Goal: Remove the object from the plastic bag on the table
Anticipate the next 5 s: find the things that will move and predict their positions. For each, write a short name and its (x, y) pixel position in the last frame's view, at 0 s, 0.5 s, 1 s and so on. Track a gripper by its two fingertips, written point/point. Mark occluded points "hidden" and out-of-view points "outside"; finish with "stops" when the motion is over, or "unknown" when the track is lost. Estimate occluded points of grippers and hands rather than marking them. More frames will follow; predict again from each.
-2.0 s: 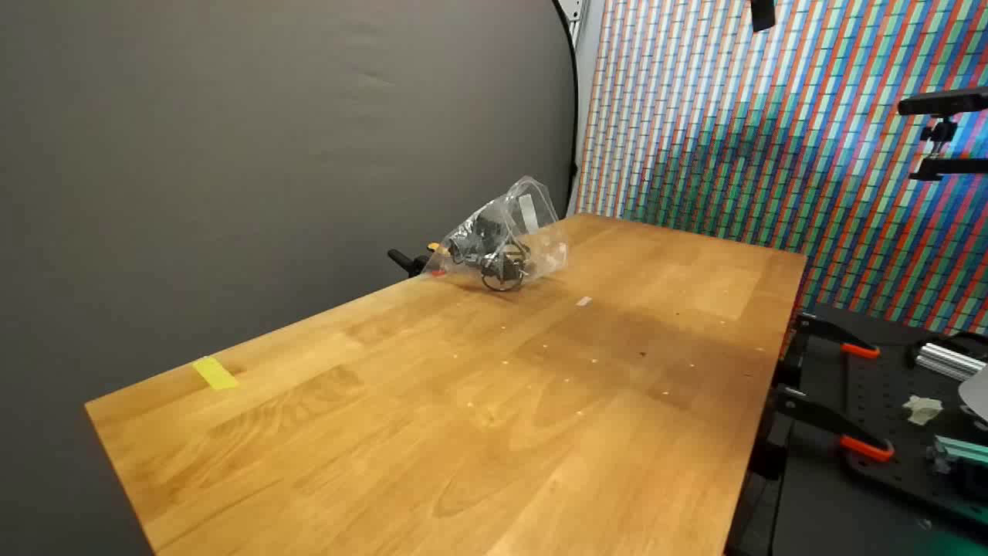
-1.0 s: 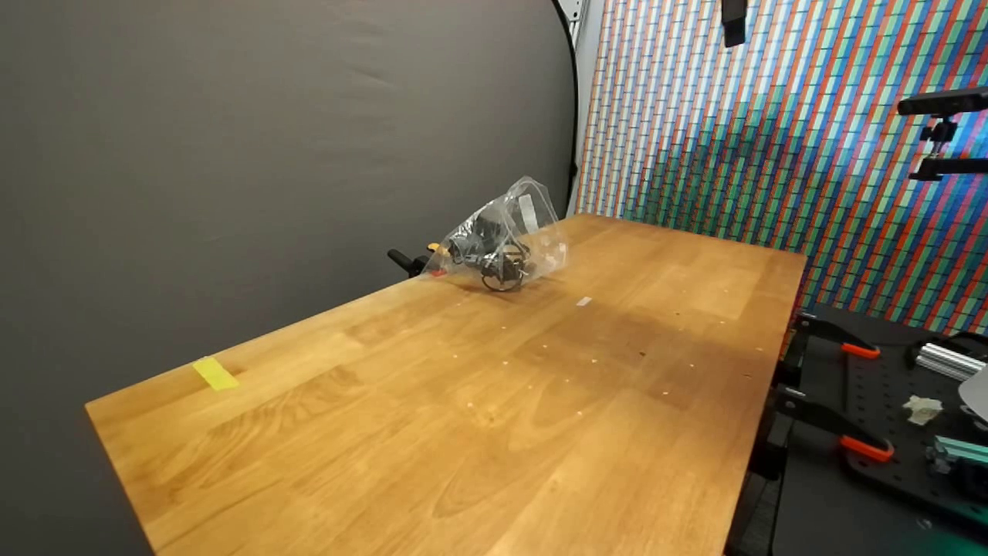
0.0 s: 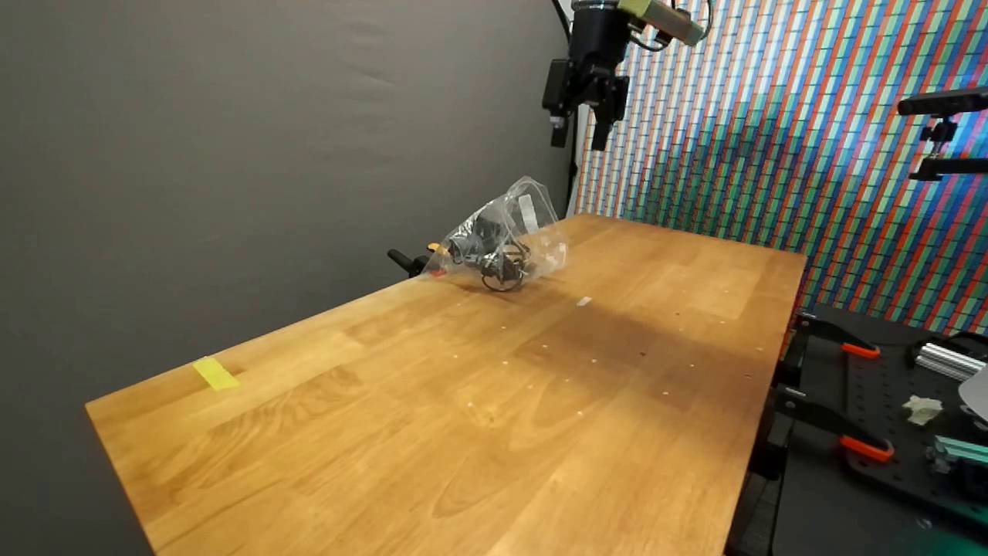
gripper: (596, 150)/(560, 148) (576, 183)/(532, 181) (574, 190)/(527, 188) (581, 197)/(534, 195) (580, 209)/(533, 207) (569, 222)/(523, 219) (552, 229)/(507, 222) (540, 230)/(496, 219) (530, 236)/(487, 222) (527, 245)/(486, 232) (513, 249)/(491, 241)

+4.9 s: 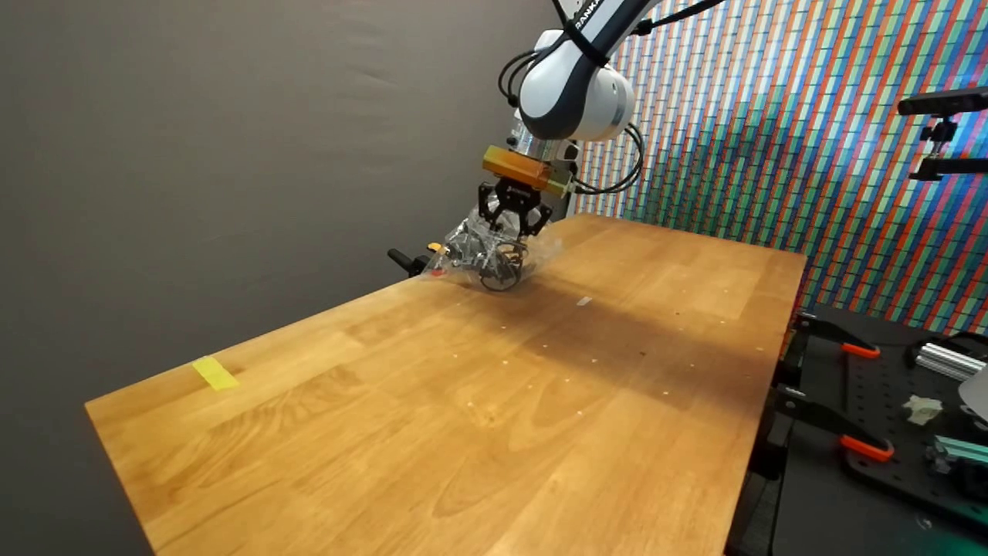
black cable harness: (488, 252) (490, 252) (494, 249) (521, 211) (561, 167) (581, 111) (585, 90) (577, 99) (549, 106) (469, 156) (444, 217)
clear plastic bag: (496, 249) (496, 248) (499, 246) (505, 225) (520, 222) (533, 251) (539, 264) stops
gripper: (515, 250)/(489, 241) (503, 239)/(499, 237) (508, 234)/(504, 233) (532, 187)/(527, 186) (592, 121)/(586, 121) (638, 35)/(632, 35) outside (608, 17)/(603, 18) (568, 22)/(565, 26) (481, 72)/(477, 75) (466, 143)/(461, 144)

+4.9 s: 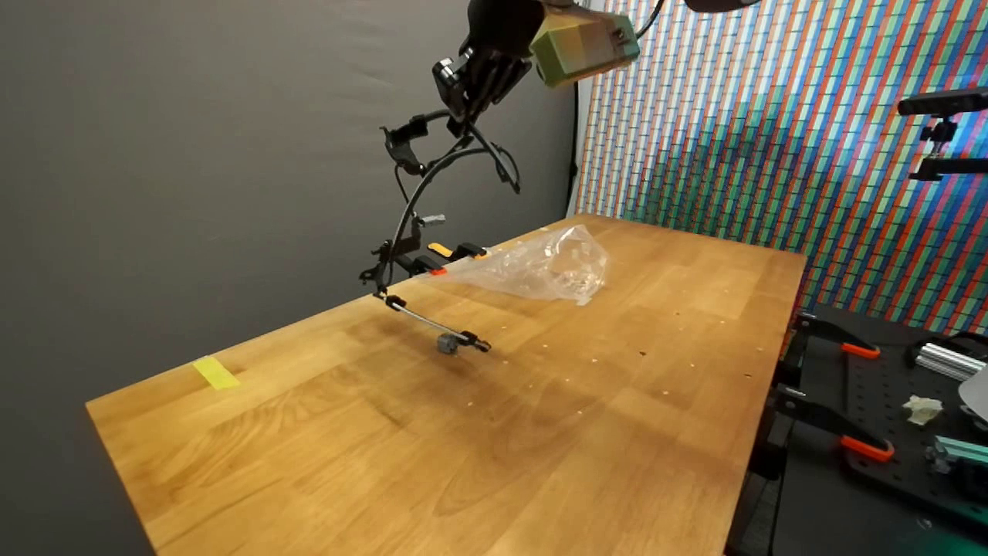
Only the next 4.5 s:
black cable harness: (435, 212) (466, 233) (497, 255) (526, 271) (549, 265) (572, 260) (585, 260) (586, 268) (587, 276) (587, 276)
clear plastic bag: (539, 266) (534, 271) (530, 277) (526, 281) stops
gripper: (458, 126)/(453, 128) (508, 168)/(503, 169) (558, 198)/(553, 198) (561, 228)/(556, 226) (527, 209)/(522, 206) (594, 204)/(591, 201) (642, 210)/(633, 200) (672, 195)/(647, 166) (679, 178)/(646, 152) (685, 128)/(649, 109)

